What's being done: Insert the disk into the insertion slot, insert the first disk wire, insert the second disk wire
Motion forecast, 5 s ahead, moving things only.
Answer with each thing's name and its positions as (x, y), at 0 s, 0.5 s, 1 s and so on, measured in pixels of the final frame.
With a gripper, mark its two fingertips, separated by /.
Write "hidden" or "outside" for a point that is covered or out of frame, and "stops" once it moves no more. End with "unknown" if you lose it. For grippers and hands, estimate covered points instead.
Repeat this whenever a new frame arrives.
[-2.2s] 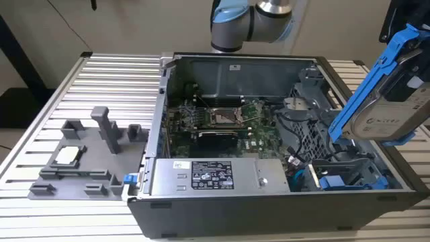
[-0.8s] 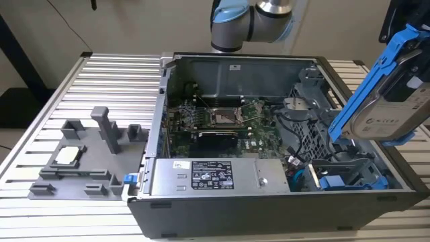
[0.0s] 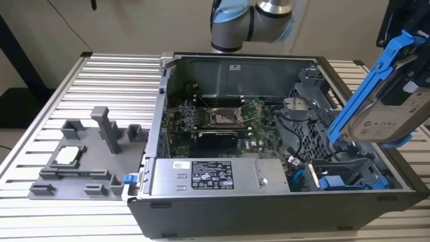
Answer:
hard disk in blue caddy: (402, 96) (400, 100) (398, 104) (396, 108) (394, 111) (391, 116) (389, 121) (386, 124) (384, 128) (382, 131) (380, 133)
gripper: (378, 89)/(390, 101) (377, 92)/(388, 105) (376, 96)/(387, 108) (374, 99)/(385, 111) (373, 102)/(384, 115) (372, 107)/(383, 119) (370, 111)/(380, 123) (368, 114)/(378, 126) (366, 117)/(376, 130) (364, 120)/(373, 133) (363, 122)/(372, 135)

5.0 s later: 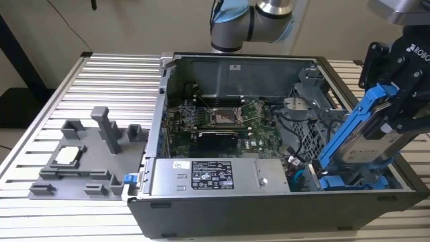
hard disk in blue caddy: (380, 133) (378, 136) (375, 138) (373, 141) (371, 143) (368, 146) (366, 148) (363, 151) (361, 154) (358, 156) (355, 159)
gripper: (363, 122)/(372, 135) (362, 125)/(371, 137) (360, 127)/(369, 139) (358, 128)/(367, 141) (356, 130)/(365, 143) (354, 132)/(362, 145) (352, 135)/(360, 147) (350, 138)/(357, 150) (347, 141)/(355, 153) (345, 145)/(352, 157) (343, 148)/(350, 160)

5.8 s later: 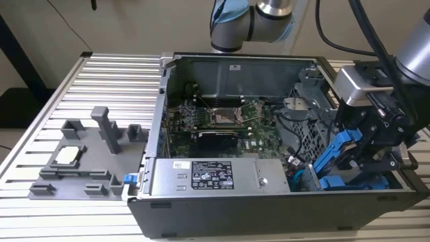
hard disk in blue caddy: (351, 164) (350, 165) (350, 165) (347, 169) (343, 172) (340, 175) (336, 178) stops
gripper: (339, 153)/(346, 165) (339, 154)/(346, 166) (339, 154)/(346, 166) (336, 148)/(349, 170) (337, 145)/(352, 171) (343, 138)/(359, 163) (349, 129)/(366, 156) (353, 126)/(371, 152) (355, 120)/(372, 146) (362, 120)/(379, 146) (367, 121)/(384, 147)

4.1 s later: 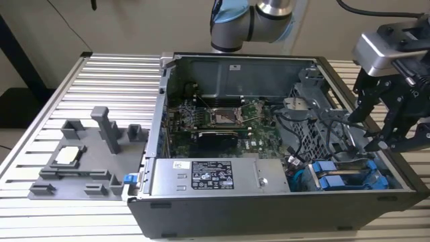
gripper: (356, 120)/(373, 146) (363, 120)/(380, 146) (367, 122)/(385, 147) (370, 123)/(388, 149) (370, 122)/(387, 146) (369, 121)/(387, 146) (369, 122)/(386, 145) (370, 124)/(384, 144) (370, 124)/(384, 144) stops

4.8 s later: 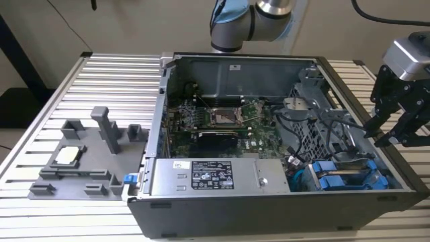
gripper: (371, 126)/(382, 142) (373, 129)/(379, 139) (374, 132)/(378, 136) (374, 132)/(378, 136) (374, 132)/(378, 136) (375, 134)/(378, 138) (372, 137)/(376, 141) (368, 140)/(371, 145) (365, 143)/(368, 148) (363, 145)/(366, 149) (361, 146)/(364, 151)

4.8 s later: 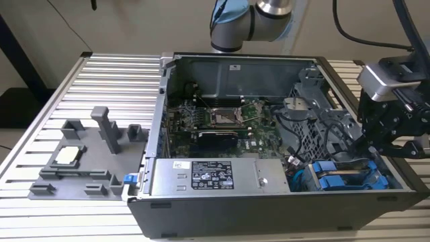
gripper: (361, 146)/(364, 150) (360, 148)/(363, 152) (360, 149)/(363, 154) (360, 151)/(363, 156) stops

